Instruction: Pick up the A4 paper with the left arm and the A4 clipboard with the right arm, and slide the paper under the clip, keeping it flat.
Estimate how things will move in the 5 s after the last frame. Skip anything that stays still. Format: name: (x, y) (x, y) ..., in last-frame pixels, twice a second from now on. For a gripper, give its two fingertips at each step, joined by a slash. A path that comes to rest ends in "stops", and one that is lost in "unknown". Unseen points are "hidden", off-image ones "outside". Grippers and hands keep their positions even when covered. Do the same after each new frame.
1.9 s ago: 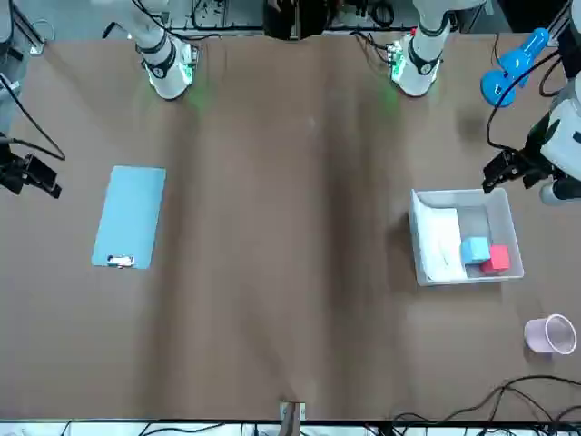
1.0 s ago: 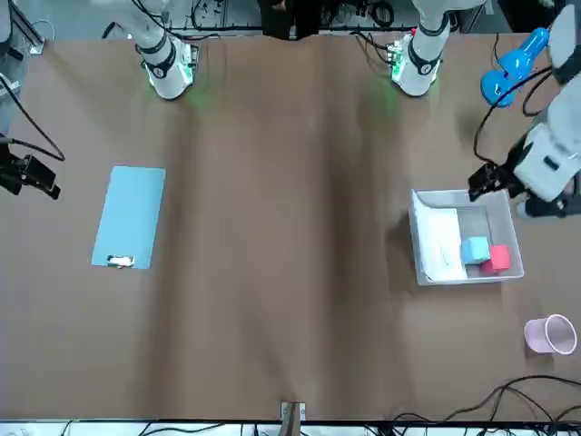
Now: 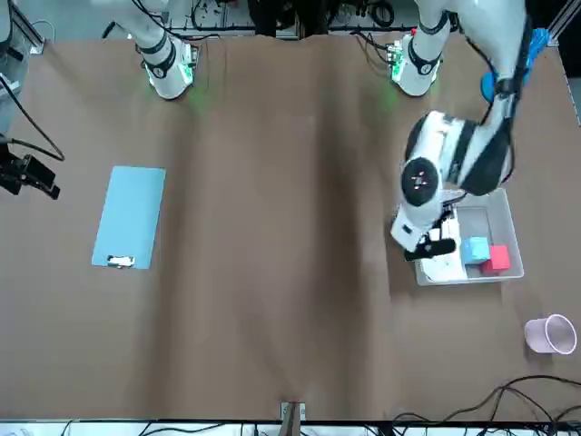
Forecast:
white A4 paper: (441, 243) (441, 243) (441, 243) (442, 243) (445, 243) (454, 242) (461, 232) (445, 220) (431, 217) (431, 219) (430, 221)
left gripper: outside outside outside (32, 251)/(36, 227) (57, 262)/(63, 239) (69, 265)/(76, 244) (80, 262)/(85, 246) (93, 250)/(94, 245) stops
right gripper: (413, 257)/(442, 247) (411, 252)/(436, 244) (413, 247)/(429, 243) (418, 245)/(424, 243) (426, 245)/(431, 243) (449, 240)/(454, 238) (474, 233)/(478, 231) (483, 233)/(486, 230) (483, 229)/(486, 227) (486, 232)/(489, 229) (490, 233)/(494, 230)

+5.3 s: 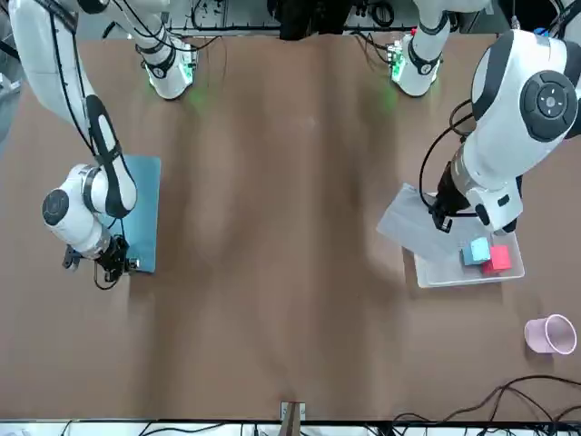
white A4 paper: (430, 223) (430, 225) (430, 226) (429, 227) (428, 227) (427, 227) (427, 227) (427, 227) (426, 227) (400, 228) (357, 230)
light blue clipboard: (129, 213) (176, 207) (223, 202) (270, 197) (285, 199) (300, 202) (304, 203) (297, 213) (294, 221) stops
left gripper: (98, 250)/(99, 246) (145, 245)/(146, 241) (191, 240)/(192, 236) (238, 235)/(239, 232) (257, 235)/(258, 232) (276, 235)/(277, 232) (281, 238)/(281, 234) (275, 243)/(276, 232) (266, 250)/(268, 228) (217, 256)/(210, 230) (146, 260)/(121, 236)
right gripper: (495, 232)/(498, 229) (497, 233)/(501, 230) (499, 233)/(503, 231) (501, 234)/(505, 232) (500, 234)/(503, 232) (498, 234)/(502, 232) (497, 234)/(501, 232) (497, 234)/(501, 232) (497, 234)/(501, 232) (462, 229)/(466, 226) (405, 220)/(409, 218)

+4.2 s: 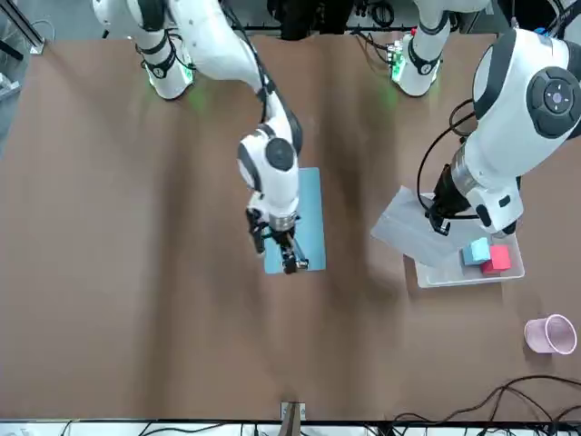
white A4 paper: (426, 227) (383, 229) (340, 231) (312, 226) (299, 220) (296, 218) (296, 218) (300, 224) (296, 225) (293, 226) (291, 227)
left gripper: (261, 254)/(263, 227) (189, 258)/(174, 232) (117, 261)/(85, 238) (56, 231)/(26, 215) (22, 199)/(0, 190) (22, 194)/(0, 186) (20, 193)/(0, 185) (11, 187)/(0, 180) outside outside outside
right gripper: (497, 234)/(500, 232) (439, 226)/(443, 223) (382, 217)/(386, 214) (344, 203)/(347, 200) (324, 190)/(328, 187) (317, 185)/(321, 182) (315, 184)/(319, 182) (320, 193)/(324, 190) (319, 193)/(322, 191) (316, 195)/(320, 192) (314, 196)/(318, 193)

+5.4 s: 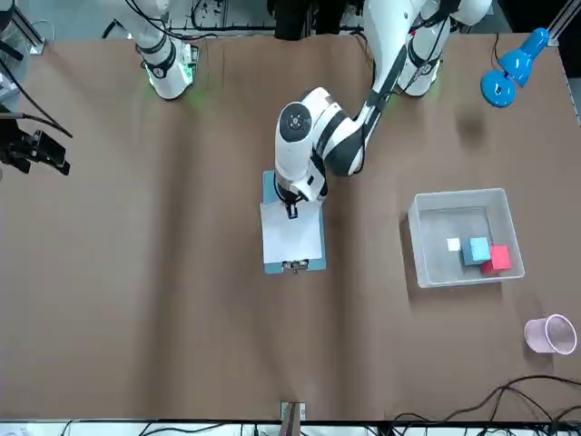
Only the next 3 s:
white A4 paper: (291, 226) (291, 221) (291, 216) (290, 212) stops
right gripper: (313, 195)/(317, 193) (313, 191)/(316, 180) (312, 186)/(316, 167) (317, 187)/(322, 159) (344, 206)/(356, 175) (413, 219)/(436, 191) (509, 227)/(547, 207)

